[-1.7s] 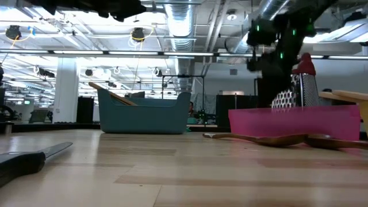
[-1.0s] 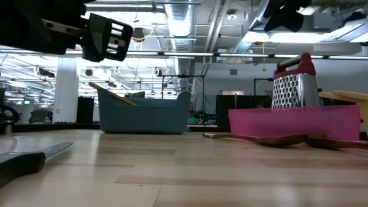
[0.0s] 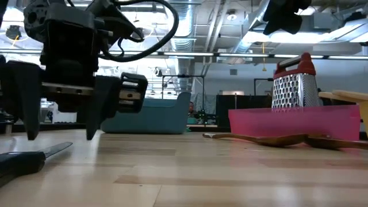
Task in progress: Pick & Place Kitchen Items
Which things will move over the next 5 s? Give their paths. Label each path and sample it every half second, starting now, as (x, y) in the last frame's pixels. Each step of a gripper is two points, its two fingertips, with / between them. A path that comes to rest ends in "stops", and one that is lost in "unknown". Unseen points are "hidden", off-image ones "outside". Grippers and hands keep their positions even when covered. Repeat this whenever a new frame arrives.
black-handled knife: (28, 161) (60, 168) (130, 147) (183, 106) (175, 75) (175, 75) (175, 75) (179, 68) (193, 44) hidden hidden
robot's left gripper: (84, 134)/(35, 134) (84, 156)/(54, 159) (110, 155)/(106, 156) (146, 104)/(145, 104) (147, 84)/(146, 83) (147, 84)/(147, 83) (148, 83)/(147, 83) (149, 82)/(149, 82) (145, 43)/(143, 39) (129, 1)/outside outside
robot's right gripper: (263, 21)/(263, 34) (263, 21)/(263, 34) (261, 12)/(260, 27) (233, 44)/(234, 51) (197, 44)/(198, 50) (188, 74)/(188, 78) (194, 84)/(194, 86) (197, 84)/(197, 84) (218, 42)/(218, 43) outside outside

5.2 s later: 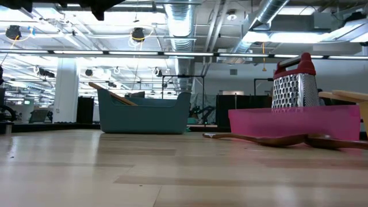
black-handled knife: hidden hidden hidden hidden (313, 61) (319, 91) (316, 102) (313, 107) hidden hidden hidden
robot's left gripper: outside outside outside outside outside outside outside outside outside (153, 35)/(148, 27) (201, 51)/(195, 47)
robot's right gripper: outside outside outside (259, 7)/(261, 6) (310, 75)/(313, 75) (314, 103)/(317, 102) (311, 113)/(313, 113) (306, 119)/(308, 118) (308, 127)/(311, 126) (288, 107)/(296, 108) (270, 26)/(273, 39)

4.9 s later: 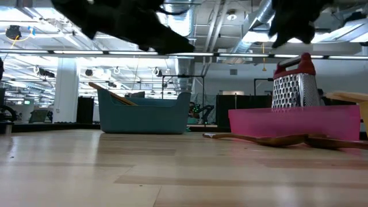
dark wooden spoon: (259, 139) (259, 139) (259, 139) (256, 140) (252, 140) (250, 140) (248, 140) (238, 138) (196, 78) (148, 2) hidden
robot's left gripper: (191, 49)/(186, 45) (225, 77)/(221, 76) (233, 117)/(231, 119) (226, 136)/(226, 137) (224, 134)/(222, 136) (229, 111)/(225, 115) (227, 136)/(219, 141) (218, 143)/(217, 144) (209, 102)/(209, 102) outside outside
robot's right gripper: (268, 38)/(272, 49) (275, 13)/(275, 28) (275, 13)/(275, 28) (275, 13)/(275, 27) (275, 12)/(275, 26) (280, 5)/(278, 20) (279, 4)/(277, 19) (279, 5)/(277, 19) outside/(274, 14) outside/(270, 8) outside/(269, 5)

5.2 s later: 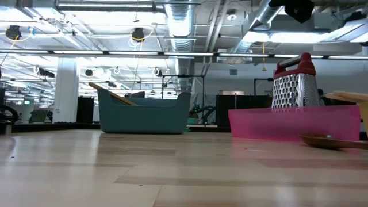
dark wooden spoon: hidden hidden hidden (142, 34) (137, 71) (135, 91) (137, 97) (139, 105) stops
robot's left gripper: outside outside (147, 9)/(147, 10) (147, 32)/(147, 32) (134, 69)/(134, 70) (132, 93)/(132, 93) (133, 96)/(133, 96) (135, 93)/(136, 93) (135, 15)/(136, 10) (129, 3)/outside (132, 14)/(132, 9)
robot's right gripper: outside/(269, 5) outside/(269, 5) outside/(269, 6) outside/(270, 7) outside/(269, 8) outside/(272, 12) outside/(273, 14) (274, 2)/(274, 16) (283, 59)/(287, 70) (301, 113)/(310, 117) (307, 140)/(314, 134)

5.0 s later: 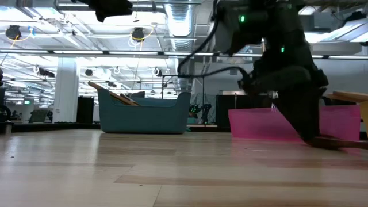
dark wooden spoon: (342, 143) (343, 143) (328, 134) (337, 141) (336, 141) (336, 141) (336, 141) (334, 142) (311, 145) (253, 139) (237, 137)
robot's left gripper: (132, 13)/(132, 8) (132, 19)/(132, 14) (132, 19)/(132, 14) (132, 19)/(132, 14) (132, 20)/(132, 13) (132, 20)/(132, 14) (131, 26)/(132, 19) (131, 27)/(132, 21) (131, 26)/(132, 20) (131, 27)/(132, 21) (130, 38)/(130, 33)
robot's right gripper: (306, 138)/(313, 133) (317, 150)/(320, 146) (291, 145)/(291, 145) (243, 118)/(244, 118) (289, 110)/(293, 107) (315, 105)/(315, 105) (356, 110)/(356, 110) (364, 133)/(364, 133) (313, 142)/(313, 142) (205, 100)/(205, 100) (210, 111)/(209, 111)

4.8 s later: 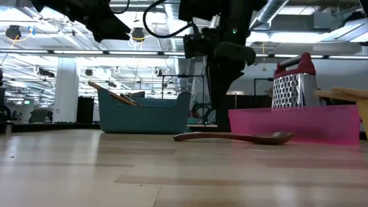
dark wooden spoon: (237, 137) (237, 137) (236, 137) (221, 112) hidden hidden hidden hidden (163, 56) (165, 77) (167, 97)
robot's left gripper: (130, 38)/(130, 32) (130, 38)/(130, 32) (130, 38)/(130, 32) (127, 31)/(127, 24) (125, 27)/(126, 20) stops
robot's right gripper: (214, 107)/(213, 106) (211, 124)/(209, 122) (220, 142)/(219, 142) (194, 55)/(193, 57) outside outside outside outside (153, 58)/(154, 58) (157, 77)/(158, 77) (162, 91)/(163, 91)

